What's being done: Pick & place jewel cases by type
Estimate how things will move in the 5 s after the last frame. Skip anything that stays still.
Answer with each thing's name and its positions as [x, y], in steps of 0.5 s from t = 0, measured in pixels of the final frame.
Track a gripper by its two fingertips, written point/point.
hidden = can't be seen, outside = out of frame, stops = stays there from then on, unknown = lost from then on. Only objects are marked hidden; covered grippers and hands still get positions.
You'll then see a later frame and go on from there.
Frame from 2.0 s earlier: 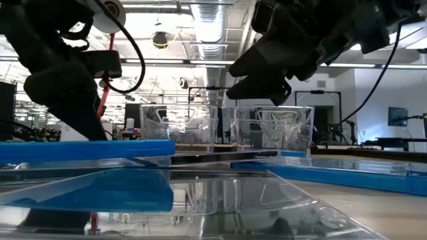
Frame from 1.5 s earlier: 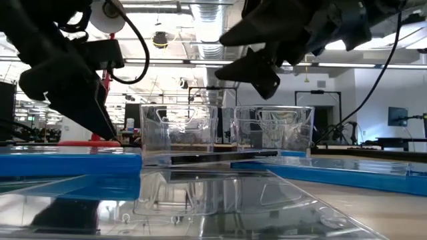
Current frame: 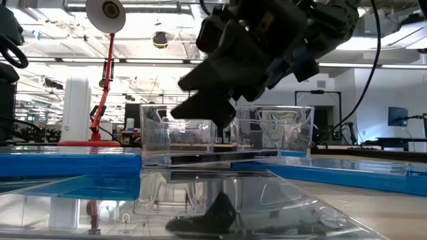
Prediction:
blue translucent jewel case: [61, 162] [69, 162] [100, 163] [121, 164] [142, 166] [161, 167] [175, 167] [166, 146] [155, 128] [147, 113] [142, 97]
clear jewel case: [212, 157] [216, 157] [230, 157] [252, 156] [274, 156] [291, 155] [291, 155] [277, 157] [268, 157] stops
clear jewel case: hidden hidden hidden hidden hidden [115, 176] [120, 175] [128, 172] [134, 170] [136, 169] [141, 168]
blue translucent jewel case: [347, 172] [347, 172] [347, 172] [353, 171] [359, 171] [364, 170] stops
clear jewel case: [183, 205] [183, 205] [185, 206] [195, 207] [205, 208] [215, 209] [225, 209] stops
robot's left gripper: outside [10, 152]/outside [40, 151]/[12, 159] [67, 170]/[43, 181] [59, 175]/[30, 187] [84, 170]/[59, 179] [97, 166]/[76, 173] [101, 163]/[83, 171] [109, 158]/[97, 166] [113, 155]/[104, 163] [121, 150]/[114, 158]
robot's right gripper: [181, 89]/[174, 113] [187, 106]/[181, 127] [192, 124]/[193, 146] [200, 132]/[204, 155] [224, 155]/[229, 174] [224, 144]/[231, 163] [222, 145]/[229, 164] [220, 112]/[222, 135] [210, 78]/[212, 103] [196, 55]/[198, 84] [183, 34]/[185, 66]

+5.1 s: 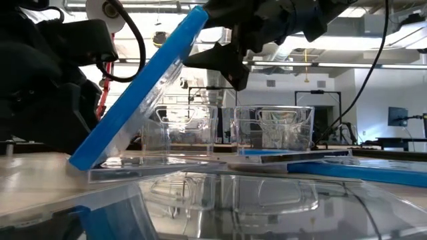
blue translucent jewel case: [141, 93] [171, 103] [190, 120] [194, 121] [197, 117] [201, 102] [211, 65] [249, 36] [271, 66] [269, 105] [267, 118]
robot's left gripper: [122, 150]/[116, 158] [133, 139]/[133, 145] [131, 141]/[130, 148] [130, 142]/[128, 149] [129, 127]/[124, 135] [120, 88]/[118, 97] [114, 88]/[114, 98] [112, 89]/[112, 98] stops
robot's right gripper: [182, 36]/[184, 66] [180, 67]/[186, 94] [178, 83]/[184, 111] [185, 100]/[189, 115] [190, 99]/[192, 110] [201, 75]/[202, 79] [208, 45]/[208, 46] [249, 25]/[249, 25] [267, 60]/[268, 61] [264, 96]/[265, 97] [259, 107]/[260, 107]

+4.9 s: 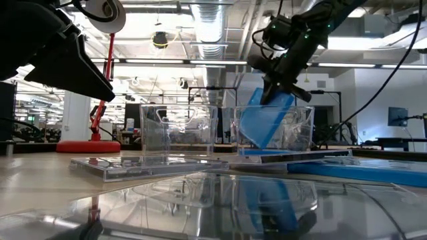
blue translucent jewel case: [266, 117] [270, 121] [270, 125] [268, 125] [272, 148] stops
robot's left gripper: [111, 91]/[112, 99] [108, 92]/[108, 100] [108, 92]/[108, 100] [108, 92]/[108, 100] [109, 92]/[110, 99] [102, 106]/[99, 114] [118, 121]/[97, 132] [120, 120]/[78, 116] [143, 110]/[106, 104] [177, 111]/[163, 114] [220, 122]/[227, 121]
robot's right gripper: [260, 108]/[261, 108] [262, 109]/[265, 111] [263, 109]/[272, 114] [269, 95]/[280, 102] [275, 101]/[285, 107] [269, 84]/[276, 89] [286, 31]/[282, 39] [349, 83]/[330, 89] outside/[416, 98] [423, 146]/[391, 149] [350, 158]/[345, 157]

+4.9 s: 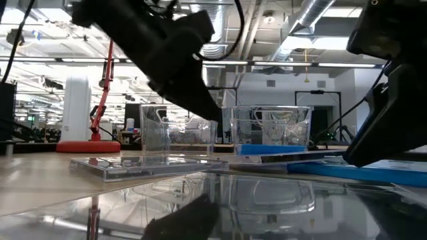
clear jewel case: [268, 157] [268, 157] [268, 157] [268, 157] [272, 158] [275, 158] [279, 159] [283, 159] [287, 159] [287, 159] [292, 157]
blue translucent jewel case: [364, 170] [364, 170] [364, 170] [364, 170] [366, 170] [369, 170] [371, 169] [374, 169] [376, 168] [376, 167] [372, 167]
robot's left gripper: [213, 117]/[220, 118] [224, 139]/[232, 137] [226, 153]/[235, 150] [223, 158]/[231, 154] [223, 160]/[229, 154] [219, 161]/[230, 155] [218, 164]/[229, 154] [224, 160]/[233, 148] [218, 162]/[230, 154] [223, 159]/[235, 150] [238, 176]/[250, 166]
robot's right gripper: [355, 162]/[350, 161] [345, 153]/[341, 152] [344, 154]/[340, 154] [341, 154]/[337, 154] [341, 154]/[337, 154] [349, 166]/[346, 165] [337, 166]/[336, 165] [348, 175]/[347, 173] [376, 171]/[372, 168] [374, 158]/[374, 154] [365, 164]/[366, 160]

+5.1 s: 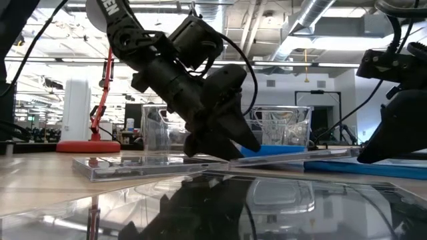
clear jewel case: [294, 157] [306, 151] [326, 159] [322, 159] [315, 158] [312, 158] [318, 158] [329, 158] [339, 158] [344, 158] [346, 158]
clear jewel case: [142, 167] [142, 167] [142, 167] [142, 167] [142, 167] [134, 168] [129, 169] stops
blue translucent jewel case: [372, 167] [370, 167] [381, 168] [381, 168] [376, 169] [374, 169] [376, 169] [380, 170] [384, 170] stops
robot's left gripper: [239, 176]/[251, 165] [245, 173]/[256, 158] [243, 174]/[254, 160] [243, 175]/[255, 159] [239, 177]/[255, 160] [241, 171]/[264, 150] [257, 160]/[279, 135] [247, 166]/[270, 144] [247, 167]/[269, 145] [250, 167]/[272, 145] [258, 178]/[281, 154]
robot's right gripper: [365, 164]/[366, 160] [357, 166]/[357, 161] [394, 153]/[391, 150] [390, 166]/[388, 161] [375, 166]/[374, 162] [369, 165]/[367, 161] [367, 164]/[365, 160] [385, 161]/[383, 156] [397, 160]/[395, 156] [382, 135]/[381, 133] [388, 142]/[386, 140]

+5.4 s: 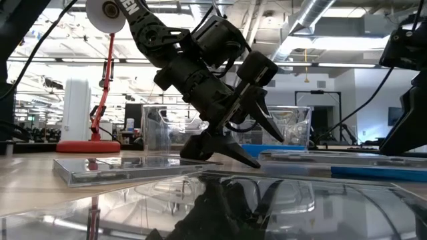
clear jewel case: [347, 158] [347, 154] [347, 150] [347, 149] [347, 149] [346, 143] [340, 132] [335, 134] [334, 135] [335, 132] [336, 130]
robot's left gripper: [258, 178]/[281, 153] [273, 166]/[294, 138] [283, 154]/[302, 123] [288, 144]/[297, 130] [289, 143]/[296, 130] [293, 136]/[300, 123] [293, 114]/[299, 100] [288, 120]/[295, 108] [291, 116]/[293, 112] [291, 115]/[294, 110] [295, 107]/[297, 102]
robot's right gripper: [388, 156]/[386, 154] [390, 157]/[387, 155] [387, 156]/[385, 154] [384, 151]/[382, 149] [389, 130]/[387, 128] [408, 97]/[404, 98] [414, 96]/[410, 97] stops

